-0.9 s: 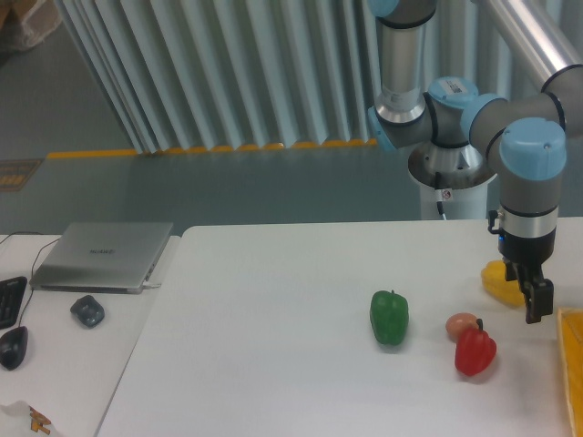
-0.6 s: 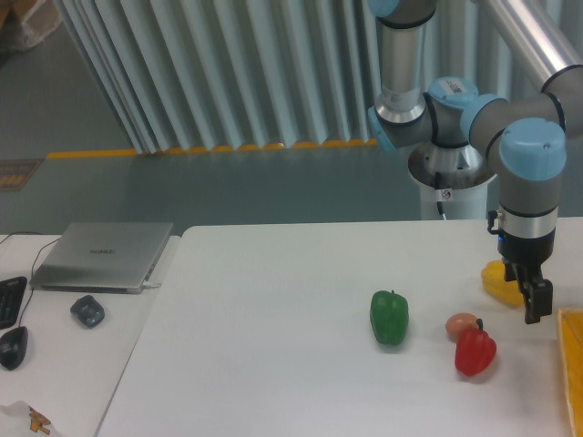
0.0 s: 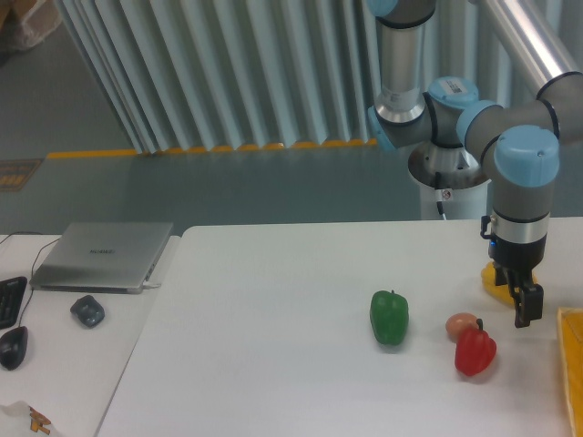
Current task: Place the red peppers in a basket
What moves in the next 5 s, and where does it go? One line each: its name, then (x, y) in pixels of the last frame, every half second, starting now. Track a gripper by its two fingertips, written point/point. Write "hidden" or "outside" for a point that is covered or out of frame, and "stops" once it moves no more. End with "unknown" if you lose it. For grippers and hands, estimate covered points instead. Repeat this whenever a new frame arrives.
red bell pepper: (475, 351) (475, 351) (475, 351) (475, 351) (475, 351) (475, 351) (475, 351) (475, 351) (474, 352) (472, 347) (486, 336)
gripper: (520, 324)/(501, 286) (505, 329)/(483, 292) (506, 333)/(475, 299) (514, 334)/(464, 312) (514, 346)/(461, 333) (503, 357)/(452, 341) (498, 360)/(448, 344) (498, 364)/(449, 347) (493, 365)/(452, 350) (481, 356)/(465, 349) (480, 342)/(472, 339)

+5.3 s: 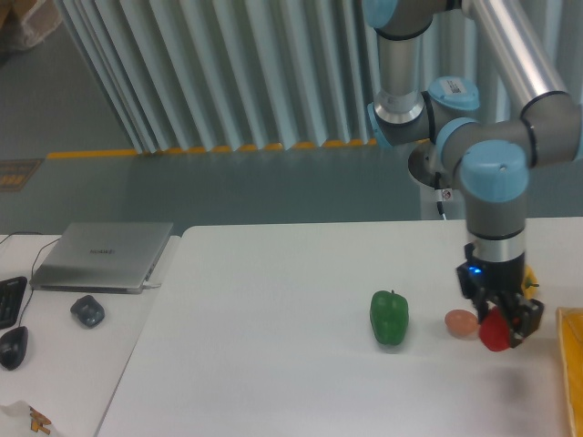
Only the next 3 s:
red bell pepper: (497, 328) (563, 339) hidden hidden hidden hidden hidden
gripper: (504, 335)/(497, 330) (570, 347)/(564, 341) outside outside outside outside/(561, 319) (554, 341)/(529, 301)

